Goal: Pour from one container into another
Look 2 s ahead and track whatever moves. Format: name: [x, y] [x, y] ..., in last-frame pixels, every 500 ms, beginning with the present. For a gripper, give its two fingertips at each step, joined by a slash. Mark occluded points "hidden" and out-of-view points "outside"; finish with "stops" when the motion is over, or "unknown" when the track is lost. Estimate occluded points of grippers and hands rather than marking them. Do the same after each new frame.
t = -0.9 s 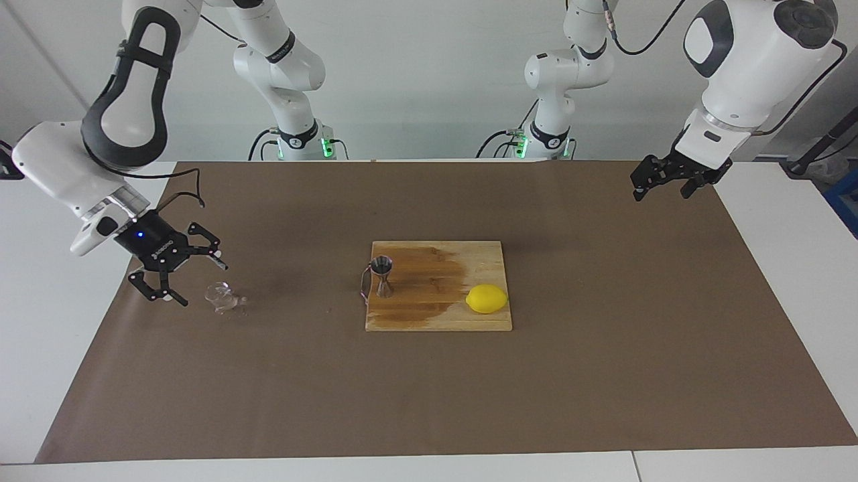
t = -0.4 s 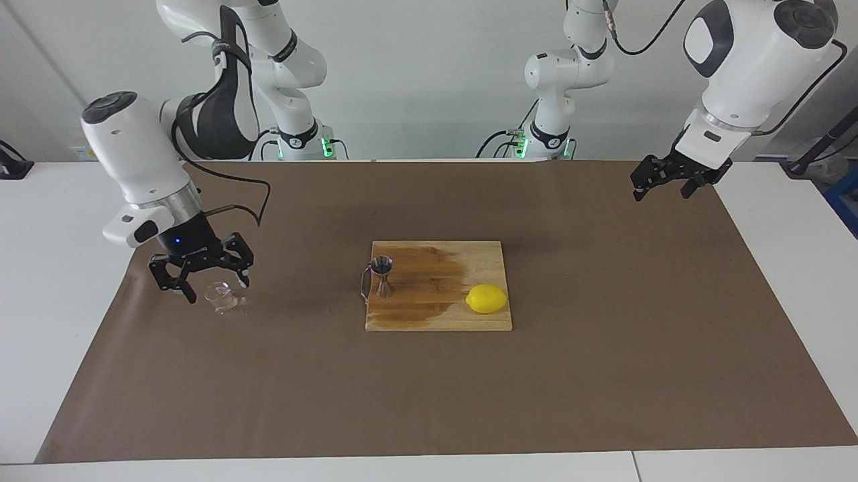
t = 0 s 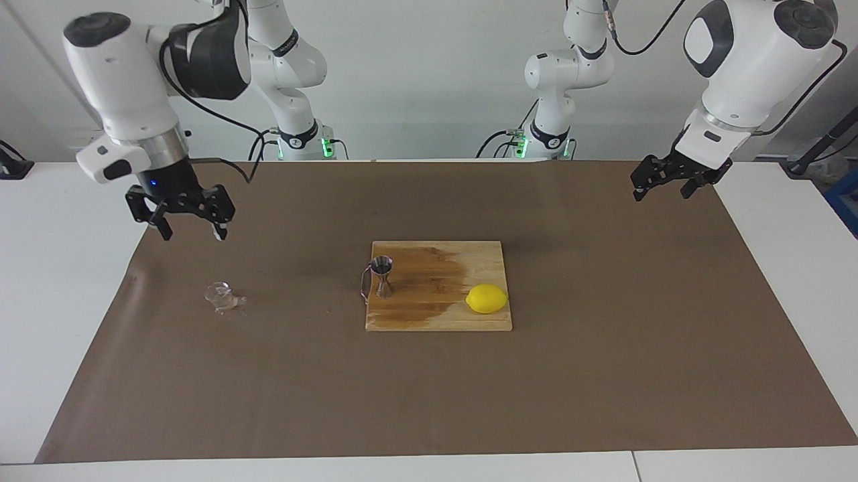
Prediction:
robot's right gripper: [166, 232]/[218, 232] [146, 166]/[196, 169] [162, 163]/[211, 165] stops

